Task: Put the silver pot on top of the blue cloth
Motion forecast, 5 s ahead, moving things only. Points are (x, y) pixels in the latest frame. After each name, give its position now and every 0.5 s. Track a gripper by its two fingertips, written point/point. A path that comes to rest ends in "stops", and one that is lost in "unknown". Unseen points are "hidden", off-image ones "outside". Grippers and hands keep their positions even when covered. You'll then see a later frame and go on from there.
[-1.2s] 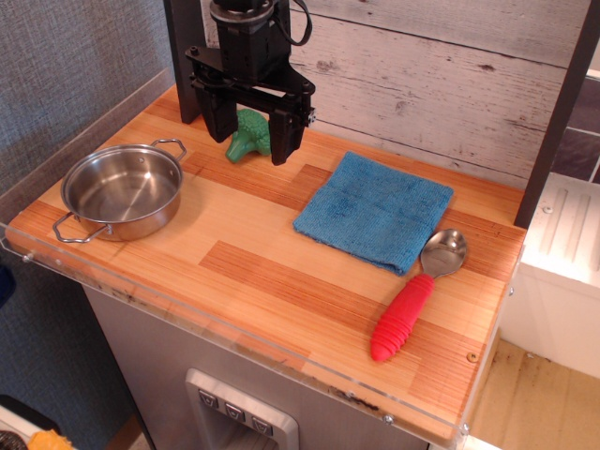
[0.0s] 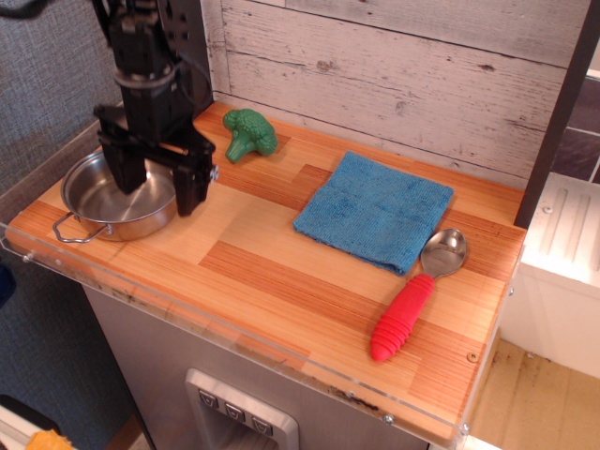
silver pot: (122, 192) (121, 190) (117, 189) (110, 186) (132, 161) (292, 157) (348, 167) (348, 172) (351, 180) (356, 192) (357, 194)
black robot gripper: (129, 192)/(185, 215) (132, 207)/(178, 226) (140, 216)/(169, 232) (148, 207)/(164, 221) (184, 174)/(198, 187) (341, 176)/(354, 187) (394, 187)/(407, 198) (393, 192)/(406, 203) (389, 196)/(411, 208) (381, 198)/(426, 213) (367, 155)/(435, 170)

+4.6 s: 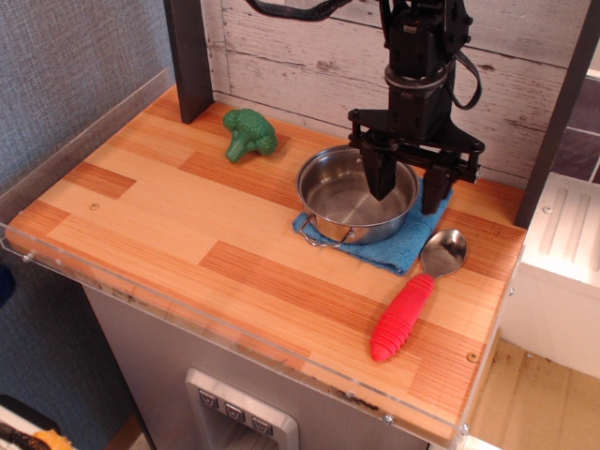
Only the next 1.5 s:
black robot gripper: (380, 199)/(428, 214) (339, 153)/(406, 169) (203, 146)/(262, 164) (190, 162)/(247, 185)

